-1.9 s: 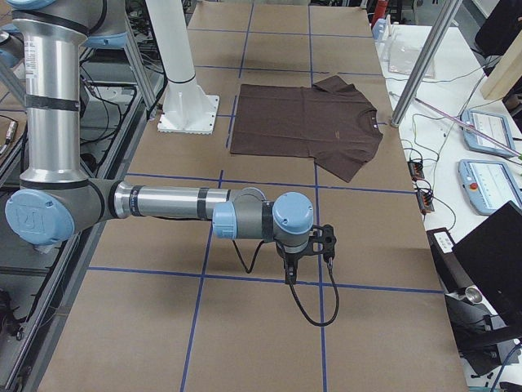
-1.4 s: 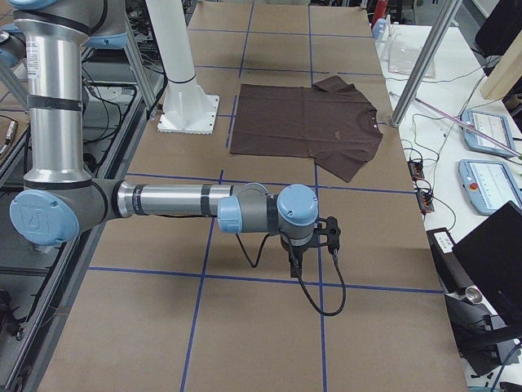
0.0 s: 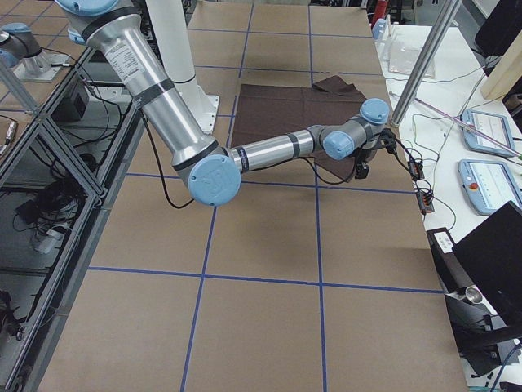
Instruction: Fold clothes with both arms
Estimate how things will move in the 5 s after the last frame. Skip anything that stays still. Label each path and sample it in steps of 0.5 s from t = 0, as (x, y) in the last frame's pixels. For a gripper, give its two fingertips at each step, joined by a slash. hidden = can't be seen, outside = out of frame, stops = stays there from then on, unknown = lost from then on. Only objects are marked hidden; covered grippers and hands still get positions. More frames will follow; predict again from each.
robot's right gripper: (351, 158)/(357, 178) (348, 159)/(351, 177) (345, 164)/(348, 180) (345, 170)/(348, 187) (346, 172)/(348, 186) (347, 174)/(348, 181) (348, 175)/(348, 175) (347, 176)/(348, 179) (345, 173)/(348, 188) (346, 175)/(348, 185) (347, 177)/(348, 179)

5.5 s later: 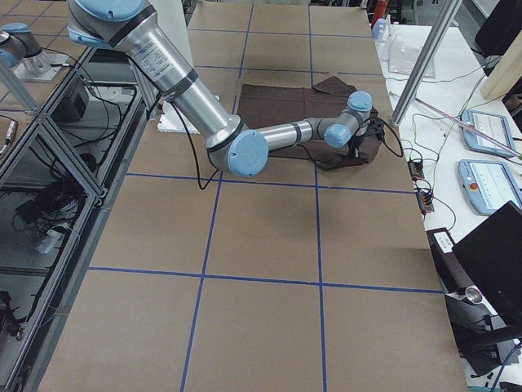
robot's left gripper: outside outside outside outside (326, 4)/(324, 10) (329, 33)/(329, 38) (335, 56)/(338, 64) (334, 70)/(337, 79) (332, 74)/(335, 83) (333, 76)/(334, 83) (334, 79)/(335, 82)
robot's right gripper: (351, 157)/(351, 157) (346, 135)/(346, 135) (339, 134)/(339, 134) (338, 133)/(339, 135) (335, 118)/(338, 131) (331, 112)/(332, 127) (325, 114)/(328, 131) stops

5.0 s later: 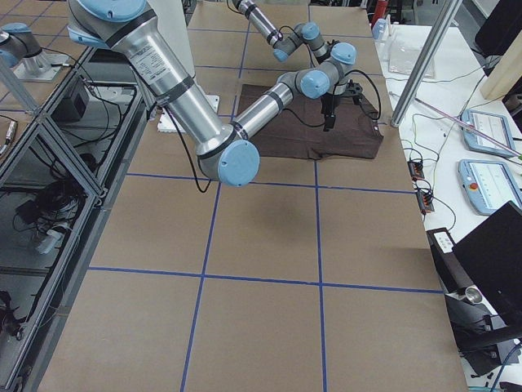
robot's left gripper: (334, 79)/(335, 82) (336, 80)/(336, 80) (343, 82)/(343, 82) (346, 89)/(346, 89) (344, 94)/(345, 96) (332, 87)/(335, 95) (311, 69)/(312, 77) (303, 60)/(303, 67) stops
robot's right gripper: (323, 114)/(326, 131) (322, 115)/(325, 132) (323, 115)/(325, 132) (323, 117)/(326, 134) (323, 119)/(326, 135) (318, 121)/(320, 137) (288, 125)/(286, 140) (248, 134)/(244, 150) (236, 143)/(232, 158) (233, 145)/(229, 158) (231, 151)/(230, 156)

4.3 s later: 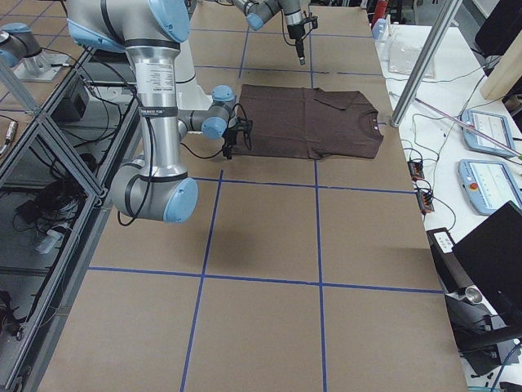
robot's left gripper: (302, 59)/(303, 66) (302, 59)/(303, 66) (303, 59)/(303, 66) (303, 59)/(303, 66) (302, 60)/(302, 66) (302, 60)/(302, 66) (302, 60)/(302, 66) (302, 60)/(302, 67) (279, 67)/(281, 73) (253, 75)/(257, 81) (243, 82)/(247, 89)
robot's right gripper: (234, 145)/(230, 159) (232, 149)/(230, 156) (231, 151)/(230, 153) (231, 150)/(231, 151) (232, 149)/(232, 150) (235, 150)/(234, 153) (237, 152)/(236, 155) (236, 151)/(236, 151) (234, 144)/(234, 145) (234, 143)/(234, 143) (236, 140)/(235, 141)

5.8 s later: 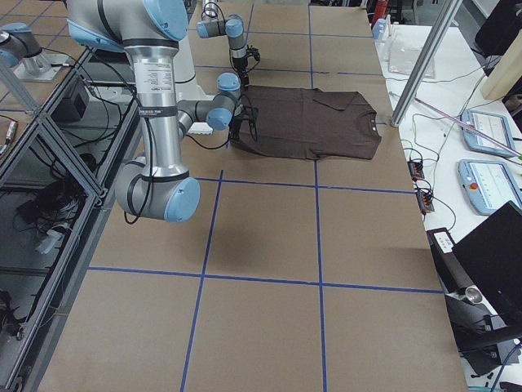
dark brown T-shirt: (304, 123) (304, 123) (304, 122) (297, 120) (284, 116) (276, 115) (287, 116) (294, 116) (300, 116) (303, 116) (304, 115)
robot's left gripper: (243, 85)/(246, 90) (244, 86)/(245, 89) (244, 86)/(244, 86) (242, 78)/(242, 78) (224, 64)/(224, 64) (214, 61)/(214, 61) (241, 58)/(241, 59) (278, 63)/(278, 63) (298, 68)/(298, 68) (307, 71)/(307, 71) (312, 73)/(312, 74)
robot's right gripper: (237, 140)/(237, 140) (237, 140)/(237, 140) (236, 140)/(236, 140) (232, 133)/(231, 134) (220, 128)/(220, 128) (217, 130)/(217, 130) (249, 126)/(249, 126) (296, 129)/(296, 130) (324, 136)/(323, 136) (335, 132)/(335, 132) (338, 130)/(338, 130)

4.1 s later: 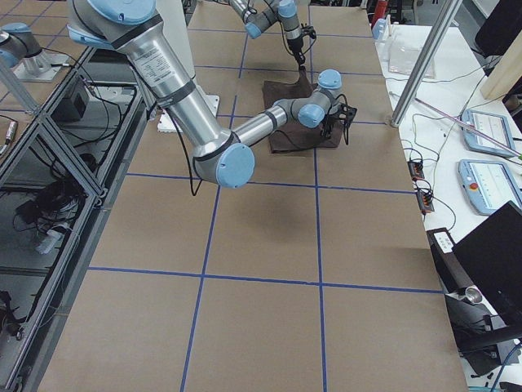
robot's left gripper: (301, 69)/(301, 70) (308, 71)/(309, 72) (313, 73)/(314, 73) (315, 72)/(315, 72) (316, 72)/(316, 72) (317, 72)/(318, 73) (317, 70)/(321, 74) (313, 68)/(320, 74) (312, 65)/(319, 70) stops
robot's right gripper: (328, 137)/(328, 137) (336, 131)/(336, 131) (339, 130)/(339, 130) (342, 130)/(341, 131) (342, 130)/(342, 131) (342, 127)/(342, 128) (341, 118)/(336, 131) (319, 120)/(313, 137) (291, 129)/(287, 146) (288, 135)/(284, 151) (288, 140)/(285, 153)

